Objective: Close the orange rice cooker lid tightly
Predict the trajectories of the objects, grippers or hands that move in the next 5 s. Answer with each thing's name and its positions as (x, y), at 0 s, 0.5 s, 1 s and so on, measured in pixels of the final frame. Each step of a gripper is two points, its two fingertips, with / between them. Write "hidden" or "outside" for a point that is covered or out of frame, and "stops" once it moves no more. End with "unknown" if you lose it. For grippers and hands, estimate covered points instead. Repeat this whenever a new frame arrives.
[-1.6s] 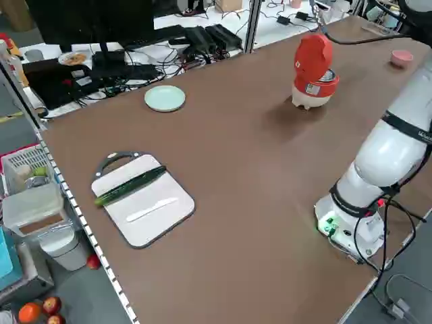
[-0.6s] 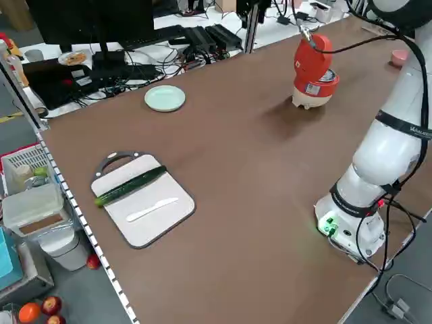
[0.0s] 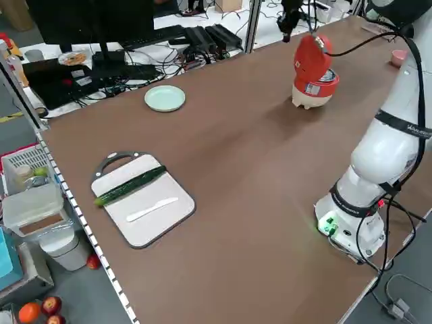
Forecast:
orange rice cooker lid: (314, 57) (316, 58) (317, 60) (319, 64) (320, 69) stops
left gripper: (285, 42)/(288, 41) (303, 47)/(306, 47) (317, 53)/(320, 53) (318, 60)/(320, 59) (318, 66)/(321, 66) (317, 67)/(320, 67) (303, 53)/(305, 52) (285, 34)/(287, 34) (261, 24)/(264, 23) (234, 19)/(237, 18) (233, 13)/(236, 12)
right gripper: outside outside (333, 35)/(348, 43) (331, 50)/(345, 60) (329, 65)/(343, 77) (326, 69)/(340, 81) (324, 70)/(337, 81) (322, 70)/(335, 82) stops

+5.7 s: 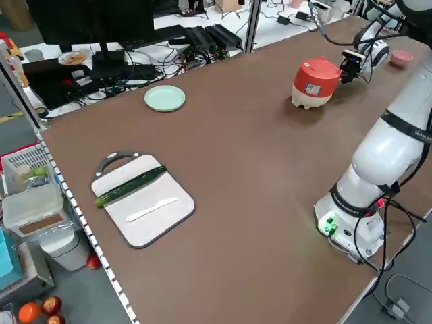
right gripper: (322, 74)/(335, 86) (321, 74)/(334, 86) (321, 74)/(333, 86) (320, 74)/(333, 86) (320, 73)/(333, 85) (321, 70)/(334, 82) (322, 63)/(334, 74) (322, 55)/(334, 66) (324, 51)/(337, 60) (329, 48)/(340, 54) (335, 42)/(343, 46)

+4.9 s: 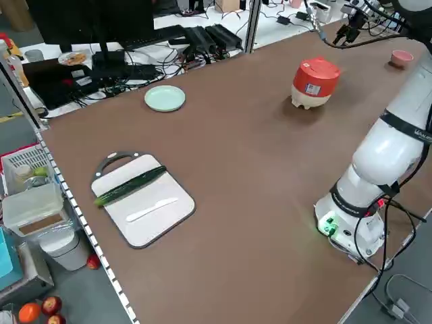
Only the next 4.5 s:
right gripper: (333, 45)/(342, 48) (339, 34)/(347, 36) (345, 23)/(351, 24) outside outside outside outside outside outside outside

